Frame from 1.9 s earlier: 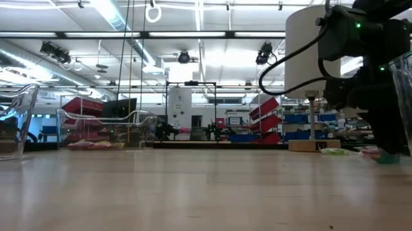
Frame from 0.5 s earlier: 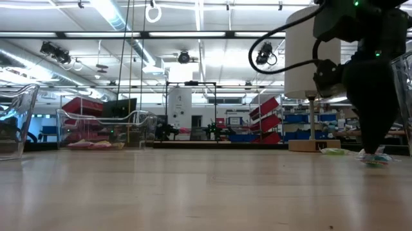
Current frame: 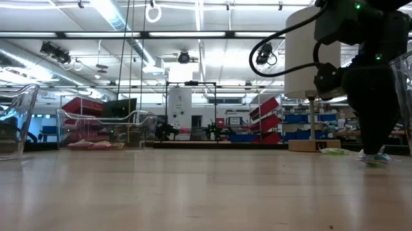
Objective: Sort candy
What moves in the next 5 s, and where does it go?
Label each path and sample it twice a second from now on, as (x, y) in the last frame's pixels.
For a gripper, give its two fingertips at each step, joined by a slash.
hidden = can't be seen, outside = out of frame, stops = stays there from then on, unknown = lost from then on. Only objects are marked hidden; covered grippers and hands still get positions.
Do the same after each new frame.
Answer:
teal wrapped candy: (375, 160) (377, 160) (378, 160) (377, 160) (370, 160) (333, 129) (230, 25) hidden hidden hidden hidden
robot's left gripper: outside outside outside outside outside (5, 21)/outside outside outside outside outside outside
robot's right gripper: (371, 154)/(373, 156) (370, 155)/(371, 155) (339, 136)/(339, 136) (377, 153)/(376, 153) (372, 163)/(373, 164) (334, 141)/(334, 141) (219, 5)/(219, 5) outside outside outside outside

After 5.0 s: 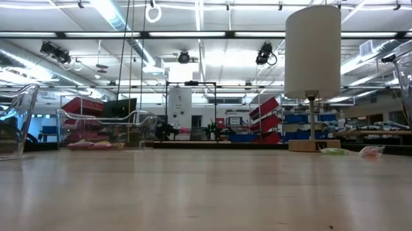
robot's right gripper: outside outside outside (196, 6)/(204, 5) (198, 13)/(206, 11) (198, 15)/(206, 13) outside outside outside outside (301, 38)/(300, 40)

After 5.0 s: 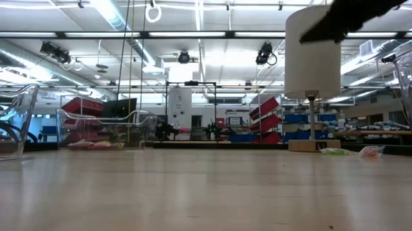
orange wrapped candy: (371, 152) (371, 152) (371, 152) (371, 152) (370, 152) (369, 152) (350, 144) (344, 154) (344, 154) (342, 153) (319, 135)
robot's right gripper: (301, 38)/(300, 40) (341, 99)/(343, 100) (366, 129)/(370, 128) (366, 144)/(374, 140) (371, 154)/(377, 150) (374, 152)/(374, 152) (342, 124)/(342, 124) (320, 100)/(320, 100) (347, 146)/(342, 143) (347, 159)/(344, 155) (338, 153)/(338, 153)

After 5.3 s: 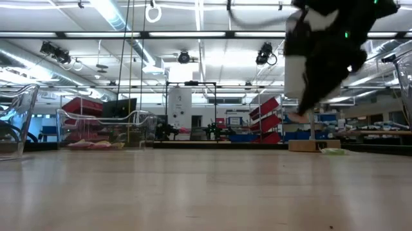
robot's right gripper: (301, 116)/(301, 116) outside outside outside outside outside (218, 25)/(212, 37) (216, 24)/(210, 36) (212, 28)/(208, 39) (207, 42)/(204, 53) (251, 58)/(251, 64)

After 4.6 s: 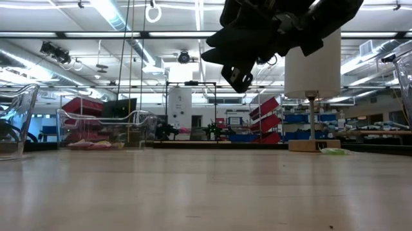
lime green wrapped candy: (335, 151) (335, 151) (335, 151) (335, 151) (335, 151) (334, 150) (320, 126) (274, 45) hidden hidden hidden
robot's left gripper: outside outside (7, 7)/outside (10, 5)/outside (14, 3)/outside (22, 1)/outside outside outside outside outside outside
robot's right gripper: (207, 43)/(204, 53) (269, 71)/(271, 75) (329, 109)/(333, 109) (340, 137)/(341, 133) (345, 154)/(348, 149) (347, 159)/(348, 156) (338, 144)/(338, 144) (271, 24)/(271, 24) outside outside outside

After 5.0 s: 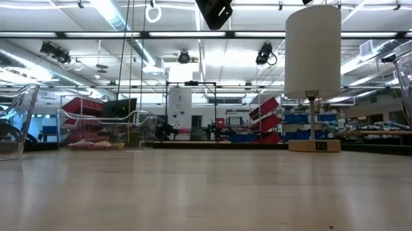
robot's right gripper: outside outside (198, 4)/(193, 18) (206, 39)/(202, 53) (202, 32)/(198, 47) (200, 31)/(196, 46) (200, 31)/(196, 46) (203, 36)/(199, 50) (228, 58)/(224, 68) (293, 73)/(291, 75) (320, 64)/(318, 66)

